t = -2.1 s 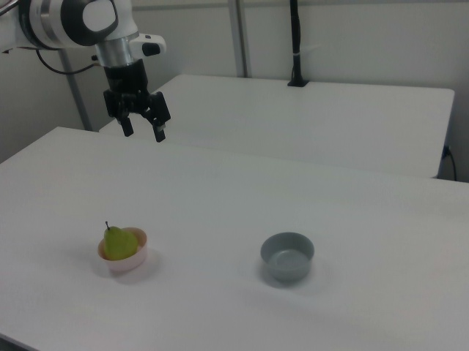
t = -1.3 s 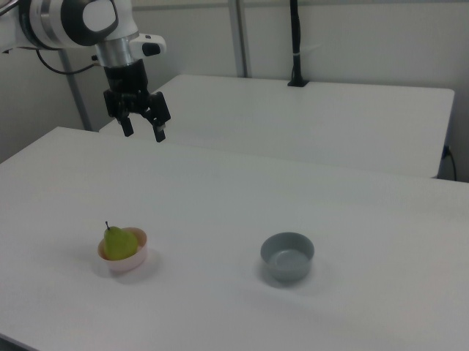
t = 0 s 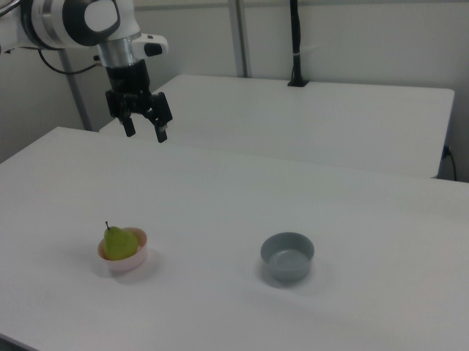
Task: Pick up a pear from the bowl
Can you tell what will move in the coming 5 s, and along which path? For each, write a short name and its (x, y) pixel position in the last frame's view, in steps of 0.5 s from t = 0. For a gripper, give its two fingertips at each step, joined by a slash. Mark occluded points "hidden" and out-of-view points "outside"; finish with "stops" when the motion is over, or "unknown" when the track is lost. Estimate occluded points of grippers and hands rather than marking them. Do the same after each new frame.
gripper: (163, 141)/(134, 136) (163, 141)/(134, 136) (162, 141)/(134, 136) (148, 156)/(118, 152) (132, 194)/(98, 194) (126, 219)/(92, 221) (129, 229)/(95, 233) (132, 237)/(102, 241) (131, 238)/(107, 241) stops

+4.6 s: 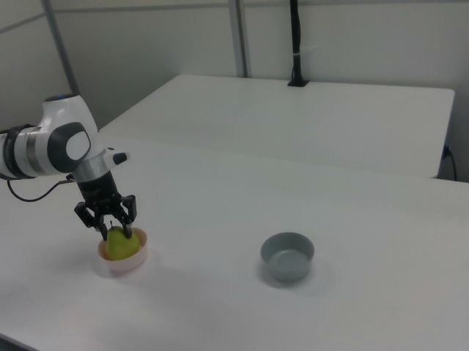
green pear: (122, 243) (122, 235) (122, 227) (122, 219) (152, 196) (186, 195) (216, 201) (220, 203) (224, 205) stops
gripper: (129, 236)/(109, 239) (129, 236)/(109, 239) (128, 231)/(109, 234) (129, 211)/(110, 213) (155, 186)/(137, 187) (194, 185)/(177, 184) (224, 197)/(208, 196) (230, 198)/(215, 197) (232, 200)/(216, 200) (236, 196)/(210, 195) (207, 162)/(179, 161)

